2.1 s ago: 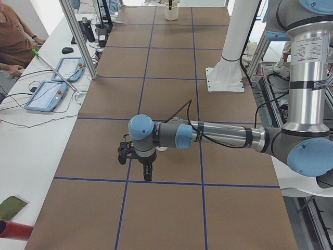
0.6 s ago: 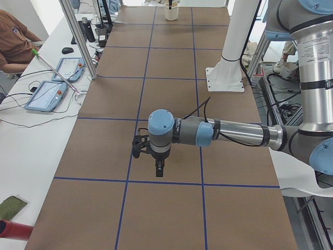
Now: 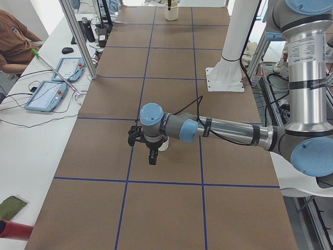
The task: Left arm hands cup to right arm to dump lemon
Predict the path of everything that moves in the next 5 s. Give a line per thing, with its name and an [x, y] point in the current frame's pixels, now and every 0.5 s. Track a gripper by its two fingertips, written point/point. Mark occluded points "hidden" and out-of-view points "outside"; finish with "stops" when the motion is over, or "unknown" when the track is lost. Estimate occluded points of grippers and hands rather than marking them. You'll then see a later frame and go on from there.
white mug: [161, 141] [161, 141] [161, 141] [161, 141] [161, 141] [156, 129] [150, 117] [143, 104] [136, 90] [134, 79] [135, 69]
robot's left gripper: [154, 164]/[157, 147] [156, 152]/[159, 137] [156, 148]/[158, 135] [159, 148]/[161, 135] [161, 145]/[162, 140] [160, 137]/[160, 136] [152, 121]/[152, 121] [142, 105]/[142, 105] [135, 87]/[135, 87] [134, 74]/[133, 73] [136, 67]/[136, 66]
robot's right gripper: [171, 12]/[170, 8] [170, 12]/[169, 8] [170, 12]/[169, 8] [170, 12]/[169, 8] [169, 12]/[169, 8] [169, 12]/[168, 9] [167, 13]/[166, 9] [159, 19]/[156, 15] [148, 26]/[144, 22] [142, 37]/[139, 32] [146, 46]/[142, 40]

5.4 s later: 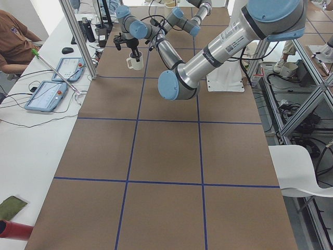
white mug: [136, 61] [137, 57] [137, 54] [141, 52] [143, 51] [145, 50] [148, 49] [150, 48] stops
robot's left gripper: [138, 63]/[138, 62] [138, 58]/[138, 58] [140, 54]/[140, 54] [143, 51]/[143, 51] [146, 51]/[145, 51] [148, 49]/[147, 49] [150, 48]/[150, 48] [154, 48]/[154, 47] [155, 47]/[155, 47] stops

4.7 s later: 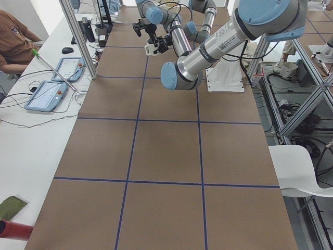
white mug: [152, 47] [153, 47] [154, 44] [155, 38] hidden hidden [149, 6] [156, 5] [163, 4] [170, 3] [171, 3]
robot's left gripper: [156, 47]/[156, 47] [157, 47]/[157, 46] [159, 45]/[155, 39] [155, 47]/[150, 39] [154, 52]/[149, 44] [153, 56]/[148, 48] [153, 58]/[148, 50] [154, 59]/[149, 51] stops
robot's right gripper: [154, 53]/[152, 47] [154, 54]/[152, 47] [155, 54]/[152, 48] [156, 48]/[153, 43] [154, 34]/[151, 30] [146, 23]/[145, 18] [150, 16]/[149, 12] [160, 10]/[159, 7] [167, 8]/[166, 5] [173, 4]/[171, 1] [175, 2]/[175, 1]

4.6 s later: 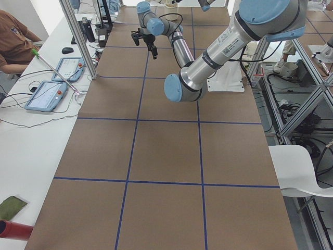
robot's right gripper: [173, 3]/[172, 1] [175, 2]/[175, 1] [175, 2]/[176, 4] [172, 1]/[173, 5] outside/[172, 5] outside/[171, 5] outside/[171, 5] outside/[170, 4] outside/[170, 2] outside outside

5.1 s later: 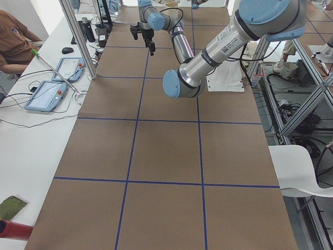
white mug: [171, 2] [171, 2] [171, 2] [170, 1] hidden hidden hidden hidden [144, 10] [141, 22] [138, 33]
robot's left gripper: [152, 56]/[148, 48] [152, 55]/[148, 47] [152, 53]/[147, 46] [152, 52]/[147, 45] [151, 53]/[147, 45] [151, 53]/[147, 46] [150, 54]/[146, 47] [145, 55]/[141, 47] [138, 58]/[135, 50] [133, 61]/[130, 52] [131, 60]/[128, 52]
robot's right gripper: outside outside outside outside outside outside outside/[154, 3] [141, 5]/[144, 9] [133, 21]/[135, 21] [134, 37]/[135, 34] [139, 48]/[140, 43]

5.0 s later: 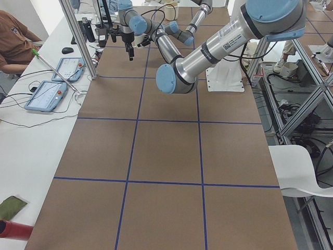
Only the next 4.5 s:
white mug: [138, 33] [140, 40] [141, 47] [142, 52] stops
robot's left gripper: [131, 60]/[128, 52] [133, 55]/[130, 47] [140, 50]/[136, 42] [144, 49]/[141, 41] [145, 50]/[142, 43] [145, 51]/[143, 45] [145, 51]/[143, 46] [146, 52]/[144, 47] [146, 52]/[145, 48] [146, 50]/[146, 50]
robot's right gripper: [139, 47]/[140, 43] [141, 53]/[141, 48] [142, 57]/[142, 51] stops

